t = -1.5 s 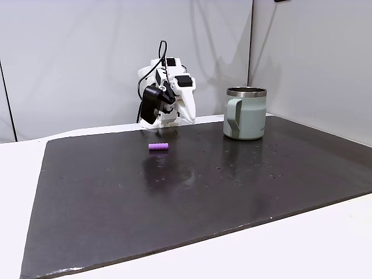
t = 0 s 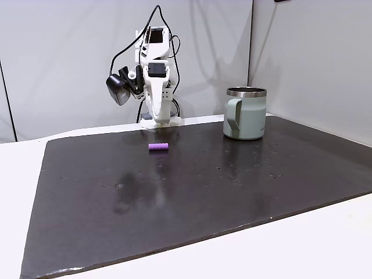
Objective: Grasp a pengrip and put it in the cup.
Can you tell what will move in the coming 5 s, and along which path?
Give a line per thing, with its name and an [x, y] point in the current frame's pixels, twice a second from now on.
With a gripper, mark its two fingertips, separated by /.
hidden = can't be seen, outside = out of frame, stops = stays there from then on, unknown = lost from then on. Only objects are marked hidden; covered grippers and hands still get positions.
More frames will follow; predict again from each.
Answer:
purple pen grip: [159, 146] [159, 146] [159, 146] [159, 146] [159, 146] [157, 144] [164, 122] [197, 92] [218, 77] [231, 73] [244, 69]
white robot gripper: [158, 116]/[160, 121] [158, 129]/[157, 128] [158, 140]/[156, 134] [157, 152]/[155, 141] [159, 152]/[157, 142] [159, 147]/[157, 143] [166, 126]/[163, 122] [200, 94]/[196, 92] [222, 79]/[216, 77] [235, 74]/[229, 72] [249, 69]/[242, 68]

